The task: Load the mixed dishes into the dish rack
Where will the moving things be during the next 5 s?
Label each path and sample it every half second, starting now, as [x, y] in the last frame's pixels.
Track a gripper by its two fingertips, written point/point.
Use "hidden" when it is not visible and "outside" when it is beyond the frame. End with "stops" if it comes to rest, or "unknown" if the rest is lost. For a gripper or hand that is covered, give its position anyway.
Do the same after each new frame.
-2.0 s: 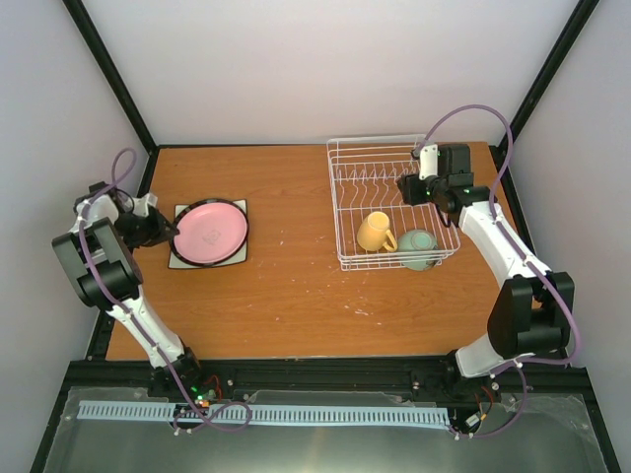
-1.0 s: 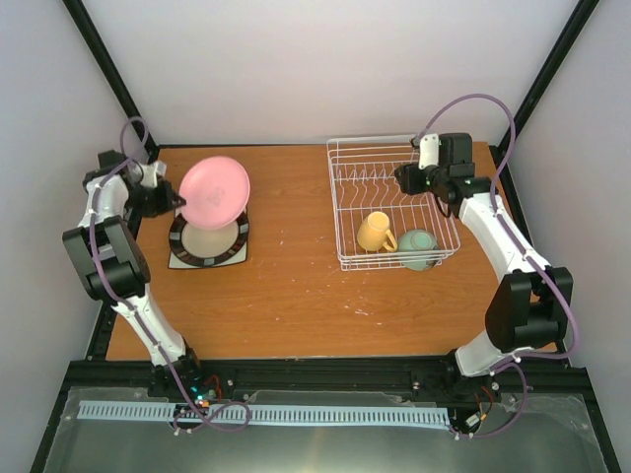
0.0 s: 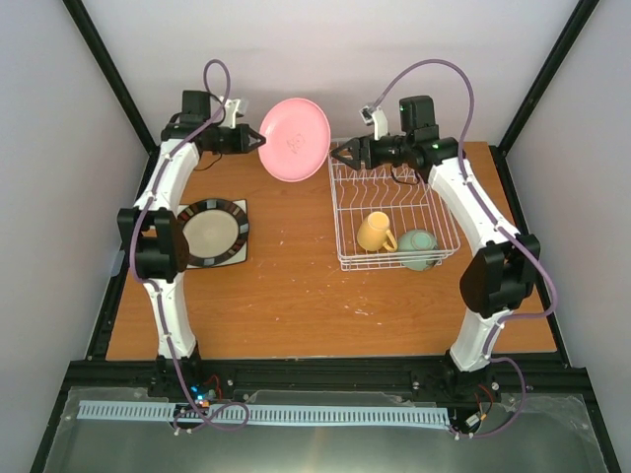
pink round plate: [294, 140] [305, 142] [313, 143] [322, 143] [366, 133] [380, 148] [364, 173] [359, 175] [354, 176] stops
robot's left gripper: [265, 141]/[265, 141] [278, 147]/[278, 147] [291, 143]/[291, 143] [287, 138]/[309, 138] [236, 95]/[271, 99] [213, 117]/[250, 119] [204, 132]/[241, 133] [199, 131]/[236, 133] [197, 134]/[235, 136] [196, 138]/[233, 140] [147, 179]/[178, 164]
robot's right gripper: [332, 154]/[348, 149] [329, 150]/[342, 147] [345, 146]/[347, 146] [346, 143]/[349, 143] [396, 128]/[400, 128] [390, 158]/[394, 158] [380, 172]/[384, 172] [375, 168]/[379, 168] [368, 172]/[375, 172] [353, 186]/[373, 184] [356, 168]/[386, 167]

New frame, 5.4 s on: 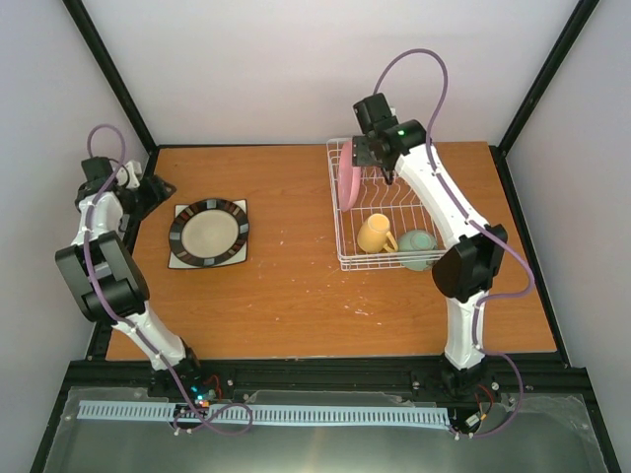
cream plate with dark striped rim: [209, 233] [209, 233] [211, 230] [213, 227] [212, 224] [211, 223] [221, 226] [226, 213] [229, 202] [234, 196] [244, 196]
robot's left gripper: [158, 203]/[174, 189] [163, 234]/[173, 226] [169, 240]/[177, 233] [179, 232]/[181, 230] [177, 228]/[179, 226] [176, 222]/[177, 221] [187, 228]/[188, 227] [190, 213]/[191, 213] [191, 203]/[191, 202] [197, 198]/[198, 198] [205, 188]/[205, 188]
robot's right gripper: [363, 153]/[395, 153] [375, 130]/[408, 130] [380, 129]/[413, 130] [377, 131]/[409, 131] [344, 136]/[371, 133] [282, 175]/[298, 170] [275, 182]/[286, 181] [275, 184]/[286, 184] [273, 184]/[283, 185] [261, 190]/[271, 190] [260, 190]/[261, 190]

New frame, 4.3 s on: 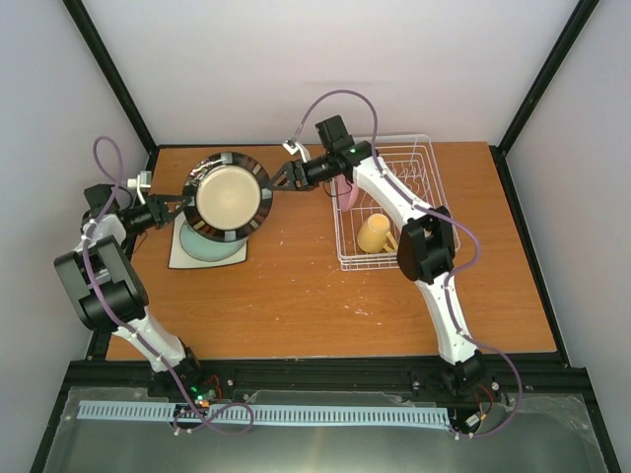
cream plate with dark striped rim: [228, 197] [242, 194] [246, 200] [259, 187] [304, 143] [412, 147] [391, 158] [381, 159] [377, 171] stops
yellow mug: [376, 234] [376, 234] [376, 234] [376, 234] [376, 234] [376, 234] [376, 234] [376, 234] [376, 239] [377, 244] [377, 247]
robot's left gripper: [191, 199]/[191, 199] [206, 192]/[206, 192] [204, 187]/[205, 183] [164, 152]/[184, 143] [125, 140]/[159, 134] [121, 148]/[150, 137] [124, 152]/[156, 141] [123, 153]/[156, 143] [125, 156]/[159, 147] [128, 163]/[162, 155] [147, 183]/[167, 175]
robot's right gripper: [267, 188]/[278, 189] [257, 190]/[261, 191] [261, 193]/[262, 193] [270, 186]/[273, 186] [329, 126]/[333, 125] [432, 148]/[436, 149] [401, 158]/[406, 158] [393, 157]/[397, 157] [386, 170]/[389, 170] [370, 176]/[390, 176] [379, 160]/[404, 160]

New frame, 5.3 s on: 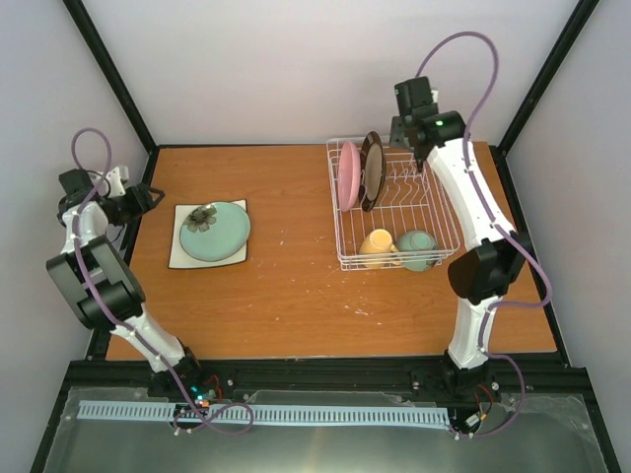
green plate with flower: [215, 232] [215, 232] [215, 232] [218, 230] [220, 213] [215, 177] [265, 143] [286, 135] [294, 133] [304, 131] [333, 110]
robot's left gripper: [149, 204]/[164, 194] [163, 231]/[175, 221] [175, 240]/[183, 232] [191, 240]/[195, 234] [196, 237]/[197, 236] [185, 186]/[186, 186] [237, 148]/[238, 148] [253, 142]/[254, 142] [268, 132]/[269, 132] [268, 136]/[278, 130] [233, 117]/[261, 112]
robot's right gripper: [402, 134]/[429, 136] [405, 131]/[433, 134] [404, 129]/[431, 132] [404, 129]/[431, 132] [403, 130]/[430, 133] [376, 114]/[400, 115] [317, 133]/[328, 133] [314, 135]/[321, 138] [313, 141]/[314, 142] [312, 148]/[314, 148] [323, 139]/[325, 140]

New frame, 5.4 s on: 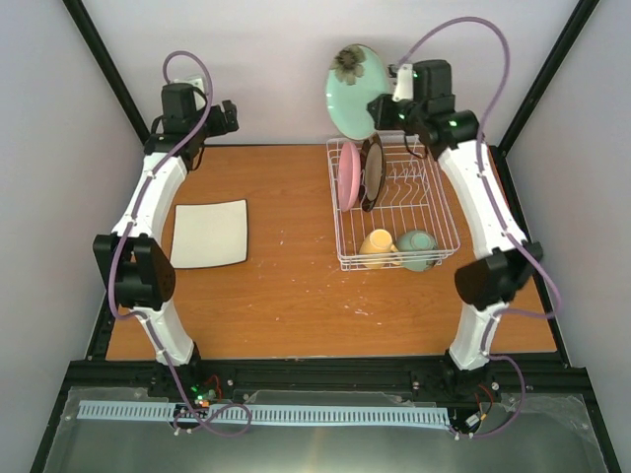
green plate with flower: [358, 92] [417, 131] [411, 161] [401, 172] [397, 174] stops
robot's left gripper: [201, 116]/[236, 109] [204, 132]/[238, 125] [206, 144]/[239, 137] [203, 145]/[236, 138] [200, 146]/[234, 139] [193, 168]/[222, 156] [175, 212]/[185, 201] [168, 219]/[184, 208] [168, 218]/[184, 207] [178, 214]/[188, 208] [180, 225]/[183, 222]
robot's right gripper: [370, 107]/[374, 107] [432, 152]/[437, 153] [420, 174]/[425, 175] [410, 180]/[415, 180] [402, 185]/[410, 186] [400, 178]/[421, 180] [427, 149]/[453, 155] [421, 157]/[446, 162] [417, 157]/[441, 163] [415, 156]/[439, 161] [413, 159]/[436, 163]

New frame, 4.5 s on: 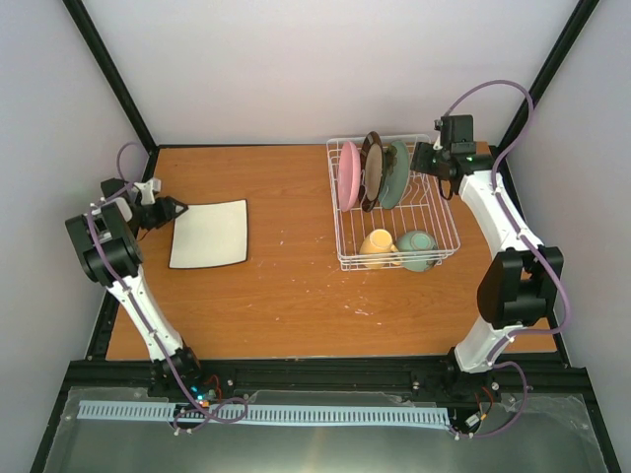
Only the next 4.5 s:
pink round plate: [349, 176] [349, 176] [349, 176] [349, 176] [348, 176] [344, 177] [337, 177] [336, 177] [342, 177] [351, 176]
cream plate with dark striped rim: [373, 171] [373, 171] [373, 171] [373, 171] [368, 172] [359, 174] [357, 174] [357, 174] [359, 174] [369, 173]
white square plate: [209, 235] [211, 236] [215, 238] [219, 237] [222, 238] [224, 237] [222, 221] [220, 214] stops
robot's left gripper: [178, 214]/[188, 208] [180, 226]/[183, 223] [180, 229]/[181, 229] [182, 225]/[183, 224] [184, 223]/[184, 223] [198, 229]/[198, 229] [189, 198]/[189, 198] [185, 190]/[185, 190] stops
robot's right gripper: [415, 156]/[439, 161] [413, 159]/[436, 163] [410, 161]/[433, 165] [404, 156]/[418, 159] [373, 151]/[385, 152] [313, 159]/[322, 157] [324, 158]/[337, 154] [314, 154]/[326, 150] [304, 177]/[317, 172] [324, 176]/[339, 172]

